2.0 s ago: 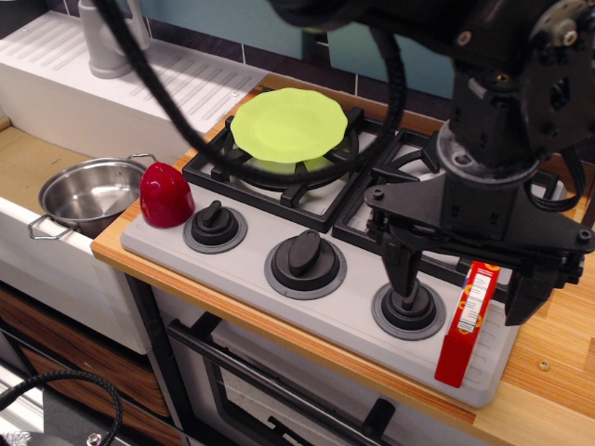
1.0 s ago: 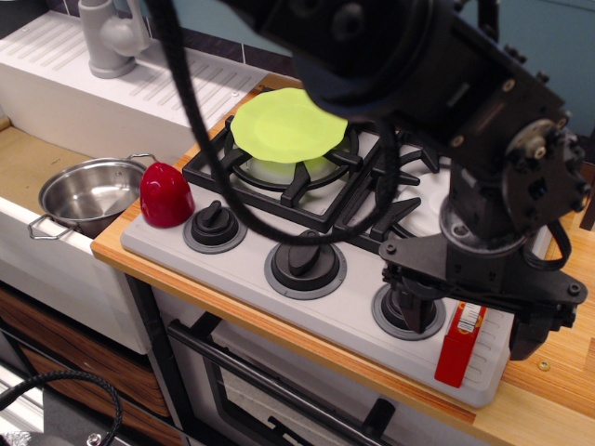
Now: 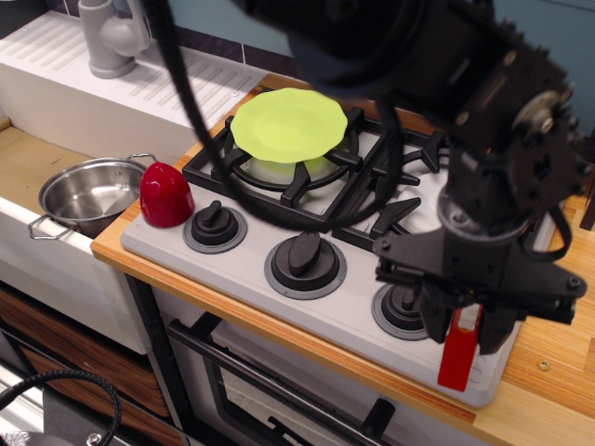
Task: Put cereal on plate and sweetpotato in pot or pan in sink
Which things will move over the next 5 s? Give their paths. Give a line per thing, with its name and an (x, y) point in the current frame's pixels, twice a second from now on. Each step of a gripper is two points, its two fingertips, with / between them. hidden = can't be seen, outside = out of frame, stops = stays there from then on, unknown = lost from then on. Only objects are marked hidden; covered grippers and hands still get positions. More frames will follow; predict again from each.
red cereal box: (469, 324) (459, 286) (416, 244) (356, 191) (314, 147) (308, 108) (324, 79) (308, 67) (289, 56) (278, 66) (288, 113)
black robot gripper: (438, 341)/(488, 352) (428, 300)/(480, 314) (380, 255)/(429, 272) (314, 198)/(354, 216) (266, 150)/(301, 168) (261, 111)/(293, 127) (281, 82)/(310, 96) (265, 69)/(292, 83) (247, 58)/(272, 70) (234, 55)/(260, 69) (231, 55)/(267, 77)

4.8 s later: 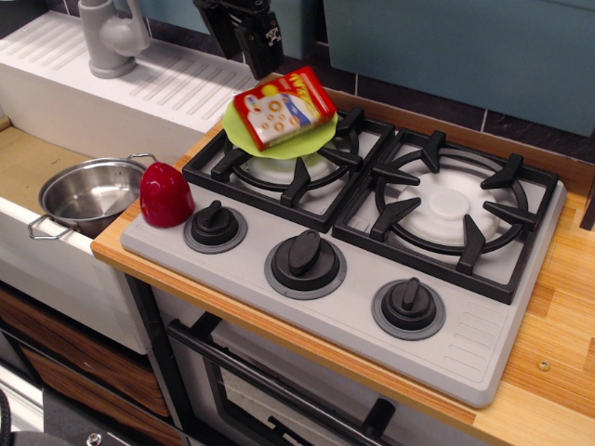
red cereal box: (284, 109) (294, 120) stops
black robot gripper: (229, 58)/(260, 79) (234, 51)/(276, 75) (231, 45)/(273, 70) (223, 43)/(266, 69) (199, 63)/(250, 94) (154, 73)/(210, 104) (116, 89)/(175, 118) (112, 117)/(171, 142) (117, 153)/(175, 177) (123, 173)/(181, 196) (134, 183)/(190, 204)

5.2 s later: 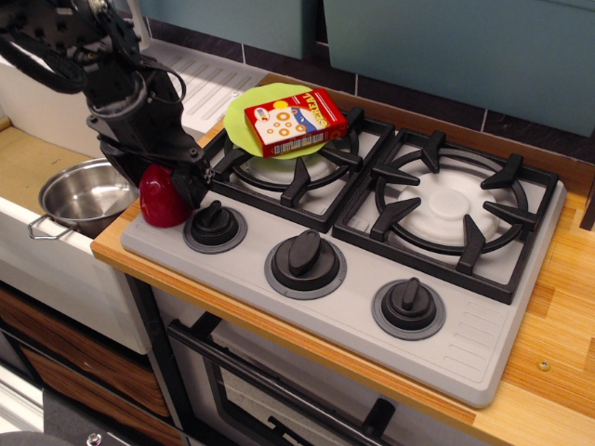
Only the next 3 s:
dark red toy sweet potato: (166, 195) (165, 196) (160, 201) (146, 175) (129, 134) (117, 117) (107, 133)
black robot gripper: (140, 189)/(194, 208) (145, 189)/(194, 206) (144, 191)/(191, 210) (129, 165)/(177, 186) (114, 126)/(158, 147) (103, 111)/(143, 131) (94, 126)/(131, 146)

